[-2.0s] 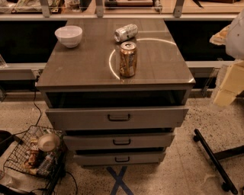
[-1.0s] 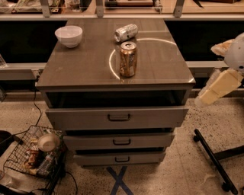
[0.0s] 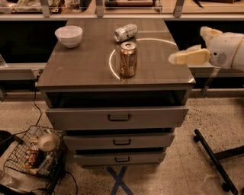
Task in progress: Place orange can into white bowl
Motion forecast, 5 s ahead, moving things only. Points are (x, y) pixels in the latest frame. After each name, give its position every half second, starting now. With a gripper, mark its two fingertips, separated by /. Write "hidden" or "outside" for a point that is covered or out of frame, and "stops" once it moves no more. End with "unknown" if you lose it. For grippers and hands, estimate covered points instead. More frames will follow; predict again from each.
orange can: (128, 59) (128, 59) (128, 59) (128, 59) (128, 59) (128, 59) (128, 59) (128, 59) (128, 56) (127, 57) (125, 56)
robot gripper: (171, 59)/(202, 29) (163, 55)/(196, 27) (152, 62)/(181, 36) (140, 66)/(166, 42) (130, 67)/(157, 43) (127, 66)/(152, 42) (124, 65)/(149, 40) (121, 58)/(135, 42) (122, 55)/(129, 44) (120, 55)/(128, 44) (119, 55)/(126, 43)

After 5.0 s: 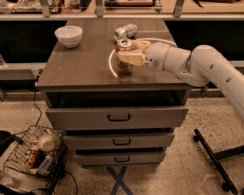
orange can: (125, 56) (122, 46) (114, 29) (102, 21) (96, 10) (86, 7) (74, 11) (72, 14) (70, 19) (68, 25) (67, 26)
robot gripper: (119, 55)/(126, 43) (115, 44)/(122, 34) (108, 26)/(114, 17) (95, 17)/(103, 10) (89, 5)/(96, 0) (78, 3)/(86, 0) (66, 7)/(74, 1) (63, 9)/(72, 2) (61, 14)/(70, 8) (59, 19)/(68, 13) (58, 21)/(67, 15)

